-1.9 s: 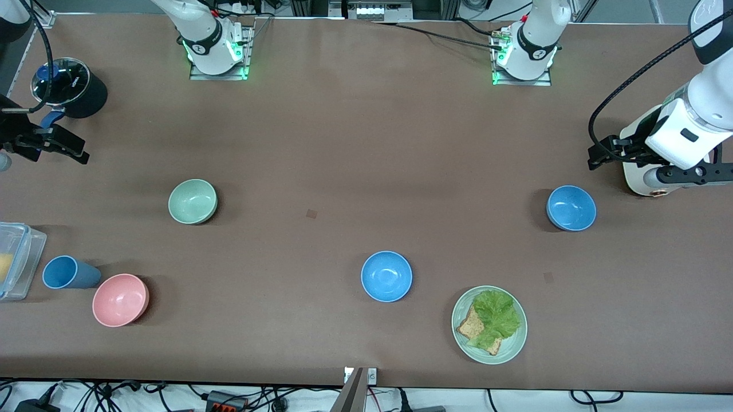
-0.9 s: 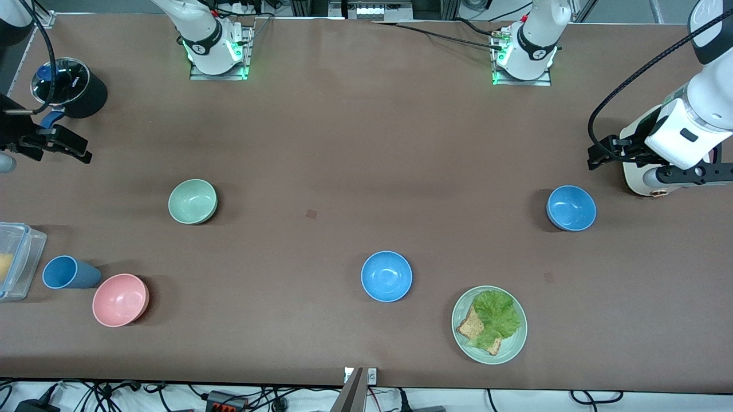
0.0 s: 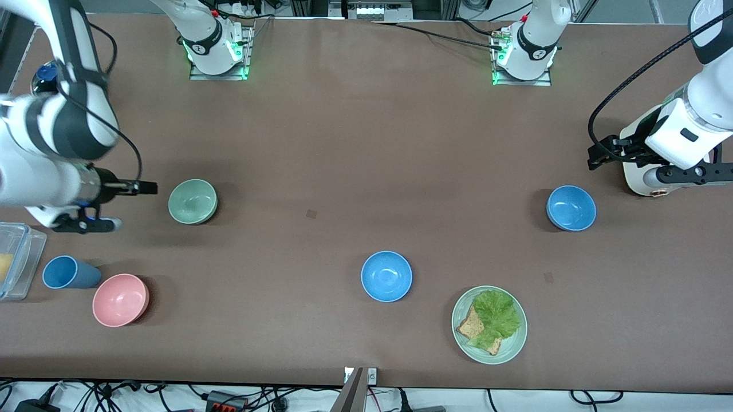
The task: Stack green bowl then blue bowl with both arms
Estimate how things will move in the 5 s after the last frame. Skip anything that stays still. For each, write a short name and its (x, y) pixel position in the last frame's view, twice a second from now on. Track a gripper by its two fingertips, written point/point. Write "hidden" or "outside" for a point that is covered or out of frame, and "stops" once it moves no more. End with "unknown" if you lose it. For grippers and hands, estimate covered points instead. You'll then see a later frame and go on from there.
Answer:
green bowl: (192, 201) (192, 201) (192, 201) (205, 199) (257, 190) (308, 181) (352, 172) stops
robot's left gripper: (590, 166)/(634, 164) (590, 166)/(634, 164) (590, 166)/(634, 164) (590, 166)/(634, 164) (590, 166)/(634, 164) (592, 166)/(635, 164) (587, 167)/(630, 165) (598, 168)/(639, 164) (595, 165)/(636, 164) (587, 171)/(627, 172) (582, 187)/(618, 189)
robot's right gripper: (120, 189)/(155, 190) (144, 198)/(174, 199) (159, 199)/(180, 200) (172, 197)/(175, 197) (216, 195)/(218, 195) (283, 181)/(285, 181) (332, 172)/(334, 171) (330, 170)/(332, 170) (320, 181)/(342, 178) (241, 198)/(277, 199) (154, 210)/(192, 216)

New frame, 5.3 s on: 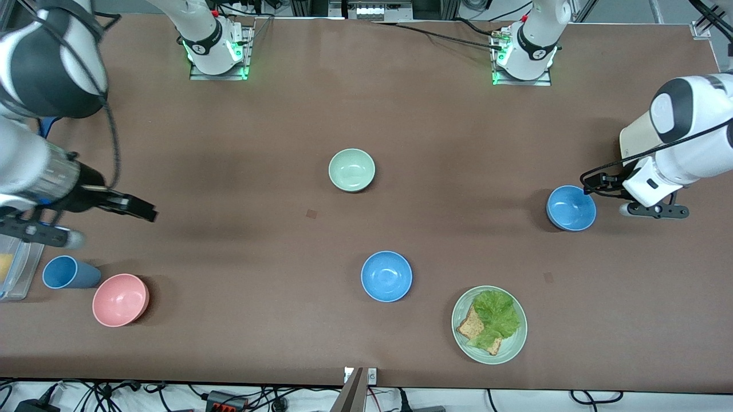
robot's left gripper: (586, 192)/(620, 194) (581, 198)/(614, 201) (579, 208)/(610, 211) (585, 212)/(614, 215) (580, 212)/(609, 215) (578, 212)/(604, 215) (581, 213)/(596, 215) (585, 214)/(590, 215) (588, 214)/(589, 215) (587, 213)/(589, 213) (587, 206)/(589, 207)
robot's right gripper: (113, 207)/(152, 216) (30, 188)/(72, 194) (15, 175)/(63, 178) (33, 156)/(78, 158) (35, 162)/(78, 165) (29, 163)/(75, 165) (31, 162)/(76, 164) (32, 161)/(77, 163) (41, 163)/(87, 164) stops

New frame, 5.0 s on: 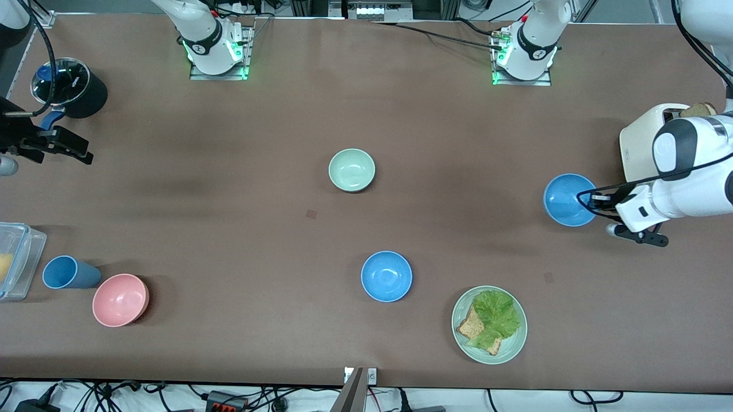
blue bowl: (570, 200) (511, 189) (461, 181) (411, 174) (371, 168) (359, 167) (355, 166) stops
robot's left gripper: (589, 207)/(590, 207) (532, 193)/(534, 193) (471, 180)/(472, 180) (409, 167)/(411, 167) (387, 159)/(389, 158) (376, 159)/(377, 158) (371, 157)/(372, 156) (369, 160)/(371, 160) stops

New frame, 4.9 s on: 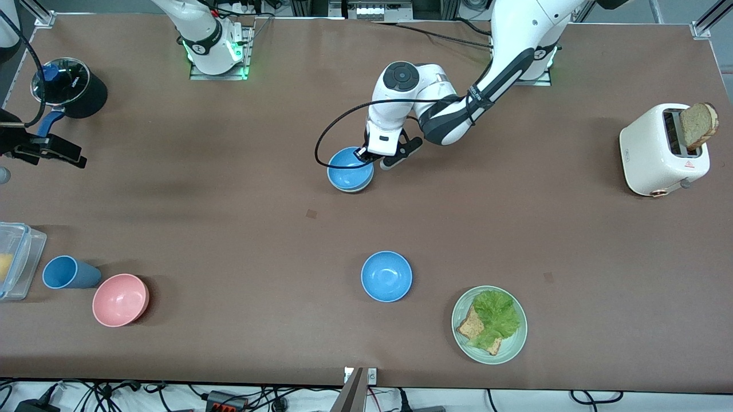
robot's left gripper: (365, 161)/(371, 157) (369, 169)/(375, 165) (376, 173)/(384, 167) (394, 178)/(403, 171) (394, 179)/(404, 171) (407, 189)/(428, 179) (441, 197)/(476, 194) (490, 205)/(529, 211) (550, 197)/(592, 204) (580, 178)/(623, 185) (586, 169)/(629, 175)
robot's right gripper: (40, 161)/(83, 164) (39, 161)/(82, 164) (39, 161)/(82, 164) (39, 161)/(82, 164) (51, 158)/(95, 159) (53, 157)/(97, 157) (52, 160)/(97, 160) (49, 156)/(94, 157) stops

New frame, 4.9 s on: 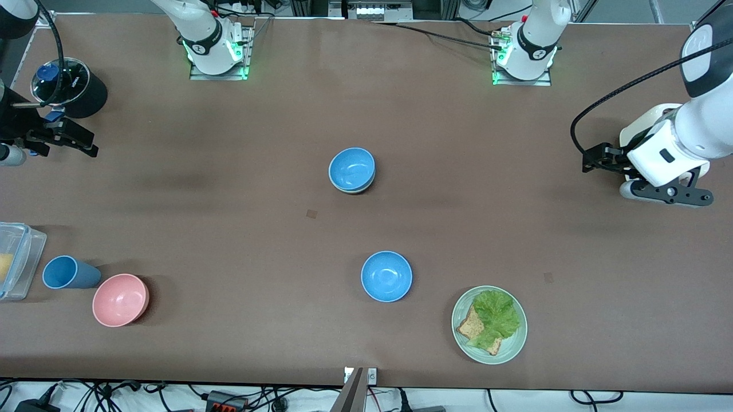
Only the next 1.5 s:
robot's left gripper: (585, 168)/(628, 175) (587, 166)/(631, 173) (597, 166)/(642, 168) (594, 163)/(638, 166)

